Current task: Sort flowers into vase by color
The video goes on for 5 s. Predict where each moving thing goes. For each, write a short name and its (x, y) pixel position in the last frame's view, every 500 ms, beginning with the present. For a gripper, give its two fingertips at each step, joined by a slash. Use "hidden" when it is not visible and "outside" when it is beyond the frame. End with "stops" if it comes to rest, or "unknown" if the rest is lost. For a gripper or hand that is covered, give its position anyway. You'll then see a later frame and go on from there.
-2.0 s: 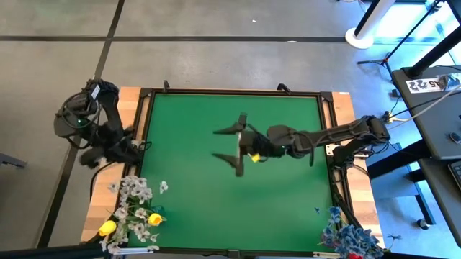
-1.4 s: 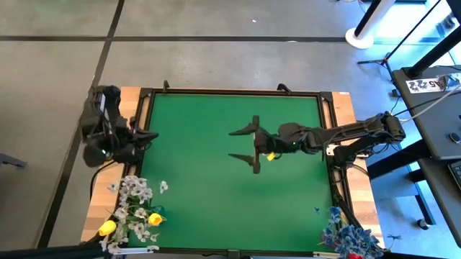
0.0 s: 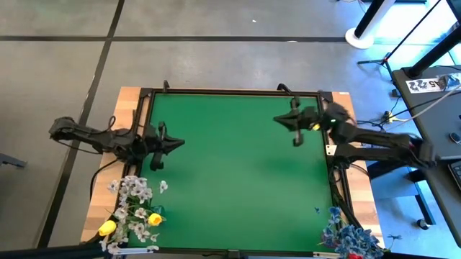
robot's left gripper: (184, 141)/(184, 142) (182, 143)/(182, 143) (185, 140)/(184, 140) (178, 128)/(178, 128) (180, 125)/(180, 125) (181, 130)/(181, 130) (180, 134)/(180, 134) stops
robot's right gripper: (271, 120)/(271, 120) (304, 121)/(304, 120) (303, 126)/(303, 126) (300, 136)/(300, 135) (291, 139)/(291, 139) (290, 132)/(290, 131) (288, 141)/(288, 141) stops

